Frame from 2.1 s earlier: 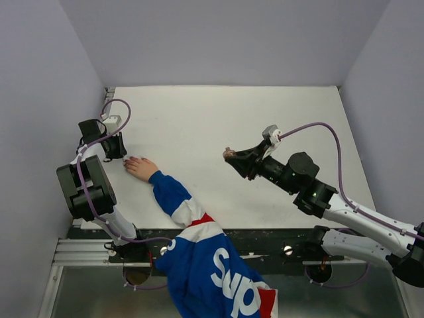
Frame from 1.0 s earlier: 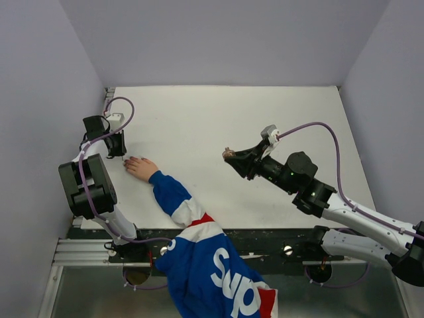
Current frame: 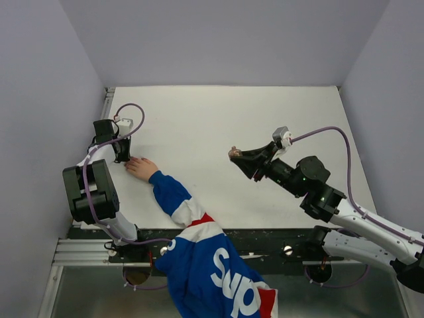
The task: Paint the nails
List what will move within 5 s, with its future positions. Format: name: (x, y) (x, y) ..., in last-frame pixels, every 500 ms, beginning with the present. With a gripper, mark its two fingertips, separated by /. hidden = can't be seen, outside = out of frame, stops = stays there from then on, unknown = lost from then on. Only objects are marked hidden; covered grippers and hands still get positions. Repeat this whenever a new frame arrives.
nail polish bottle: (235, 154) (237, 154) (237, 154) (236, 155) (236, 155) (238, 155) (240, 155) (242, 154) stops
robot's left gripper: (126, 156)/(129, 156) (125, 156)/(129, 157) (119, 154)/(122, 154) (120, 155)/(123, 155) (120, 155)/(123, 155) (121, 154)/(124, 154) (124, 157)/(127, 157) (126, 156)/(129, 156) (124, 152)/(127, 153) (122, 147)/(125, 147) (131, 157)/(134, 155)
robot's right gripper: (232, 157)/(235, 153) (234, 158)/(237, 154) (234, 157)/(238, 154) (233, 158)/(236, 154) (233, 157)/(237, 154) (233, 157)/(237, 154) (237, 156)/(240, 153) (239, 156)/(243, 153) (239, 157)/(243, 154) (239, 157)/(243, 154) (243, 157)/(247, 154)

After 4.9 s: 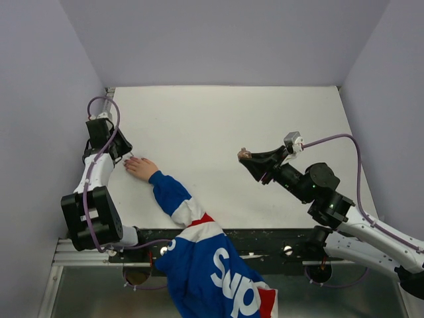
nail polish bottle: (244, 155) (246, 155) (244, 155) (242, 156) (240, 156) (242, 156) (246, 156) (247, 155) (238, 153) (232, 152) (231, 152)
white brush cap: (129, 150) (123, 160) (119, 160) (115, 160) (114, 158) (119, 158) (122, 158) (122, 157) hidden hidden hidden
robot's left gripper: (128, 147)/(131, 145) (124, 160)/(126, 158) (115, 160)/(117, 157) (113, 159)/(115, 157) (110, 156)/(113, 154) (115, 157)/(117, 154) (119, 158)/(121, 156) (119, 156)/(121, 154) (105, 143)/(108, 141) (103, 141)/(106, 139) (105, 148)/(109, 148)
robot's right gripper: (241, 158)/(245, 154) (243, 158)/(247, 154) (240, 159)/(244, 155) (239, 159)/(242, 156) (237, 159)/(241, 155) (239, 159)/(243, 156) (243, 159)/(246, 155) (245, 158)/(248, 155) (235, 155)/(239, 152) (227, 155)/(231, 152) (228, 155)/(232, 152)

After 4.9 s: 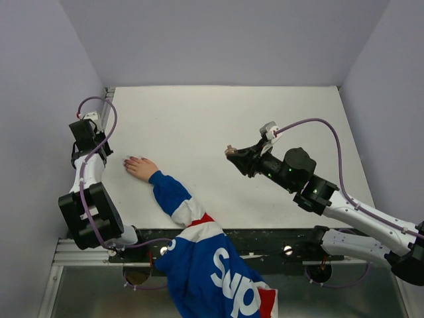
nail polish bottle: (231, 152) (233, 151) (233, 151) (234, 152) (237, 152) (237, 152) (237, 152) (236, 152) (233, 154) (225, 155) (214, 161)
white brush cap: hidden (115, 150) (120, 153) (123, 155) (125, 156) (126, 156) (125, 155) (121, 150) hidden (181, 117) (195, 127)
robot's left gripper: (103, 148)/(107, 147) (113, 146)/(116, 145) (123, 150)/(126, 151) (124, 152)/(127, 152) (124, 155)/(128, 155) (127, 155)/(130, 155) (126, 153)/(129, 153) (120, 150)/(123, 150) (124, 129)/(127, 129) (162, 111)/(165, 111) (201, 122)/(202, 123)
robot's right gripper: (228, 155)/(232, 152) (229, 154)/(233, 151) (231, 153)/(235, 150) (231, 155)/(235, 152) (234, 155)/(238, 152) (234, 155)/(238, 152) (234, 155)/(238, 152) (234, 155)/(238, 152) (231, 157)/(235, 154) (222, 158)/(226, 155) (212, 166)/(215, 162)

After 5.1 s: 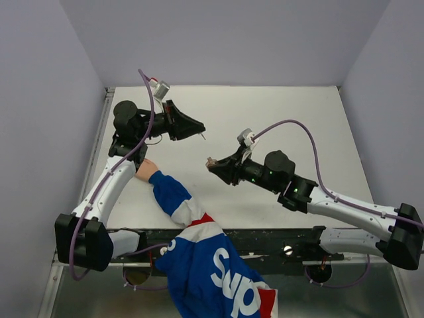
nail polish bottle: (212, 164) (216, 157) (217, 156) (216, 159) (217, 158) (217, 158) (217, 158) (217, 158) (220, 158) stops
white brush cap: (201, 131) (208, 140) (209, 142) (209, 142) (209, 142) (209, 142) (211, 143) (214, 145) (216, 146) (218, 146) (221, 147)
robot's left gripper: (204, 125)/(205, 127) (212, 136)/(213, 138) (214, 138)/(214, 140) (213, 139)/(214, 141) (214, 138)/(214, 140) (214, 138)/(214, 139) (215, 138)/(215, 140) (219, 141)/(219, 143) (222, 142)/(222, 144) (222, 143)/(223, 144) (226, 145)/(226, 147)
robot's right gripper: (210, 167)/(213, 163) (213, 160)/(217, 157) (214, 160)/(218, 156) (214, 162)/(218, 158) (214, 162)/(217, 159) (215, 161)/(218, 158) (214, 162)/(218, 158) (215, 162)/(218, 158) (218, 161)/(222, 158) stops

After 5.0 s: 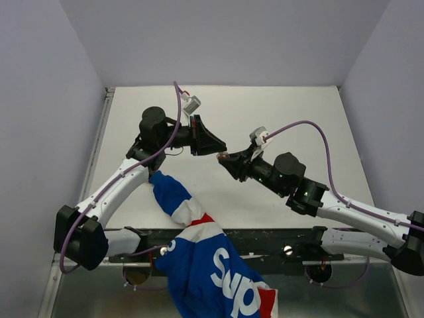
nail polish bottle: (223, 156) (228, 153) (230, 152) (231, 152) (229, 153) (228, 154) (229, 154) (229, 155) (229, 161) (227, 172) (225, 184)
white brush cap: (221, 147) (225, 145) (227, 143) (228, 143) (226, 144) (225, 145) (226, 145) (227, 146) (227, 151) (226, 162) (224, 174)
robot's left gripper: (226, 146)/(227, 147) (230, 145)/(231, 147) (228, 140)/(233, 150) (216, 128)/(226, 140) (216, 131)/(226, 139) (223, 138)/(230, 143) (228, 142)/(230, 143) (230, 144)/(232, 146) (233, 149)/(235, 151) (231, 162)/(231, 165) (229, 175)/(229, 179)
robot's right gripper: (220, 158)/(224, 155) (224, 158)/(229, 155) (226, 154)/(230, 150) (227, 154)/(231, 150) (225, 155)/(229, 152) (224, 156)/(228, 152) (224, 157)/(228, 154) (224, 158)/(228, 155) (225, 163)/(229, 159) (223, 175)/(226, 170) (222, 188)/(223, 182)

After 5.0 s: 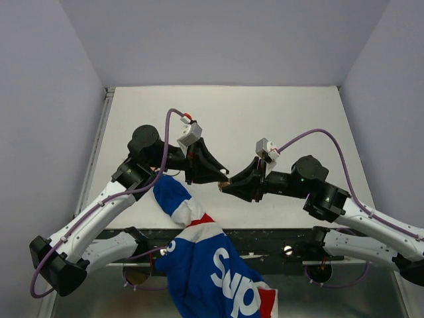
nail polish bottle: (225, 184) (225, 177) (226, 168) (224, 155) (224, 150) (225, 149) (225, 149) (226, 150) (228, 152) stops
white brush cap: (224, 174) (226, 168) (226, 159) (223, 146) hidden hidden hidden hidden (225, 142) stops
robot's left gripper: (229, 175)/(229, 179) (230, 170)/(227, 190) (213, 155)/(219, 180) (199, 134)/(216, 148) (210, 133)/(224, 138) (219, 132)/(228, 136) (225, 134)/(227, 135) (227, 137)/(230, 139) (225, 138)/(233, 142) (226, 140)/(229, 141) (227, 142)/(230, 144)
robot's right gripper: (222, 188)/(224, 182) (222, 183)/(223, 177) (222, 173)/(224, 167) (219, 158)/(222, 153) (219, 152)/(223, 148) (219, 152)/(223, 148) (220, 151)/(224, 148) (221, 154)/(225, 151) stops

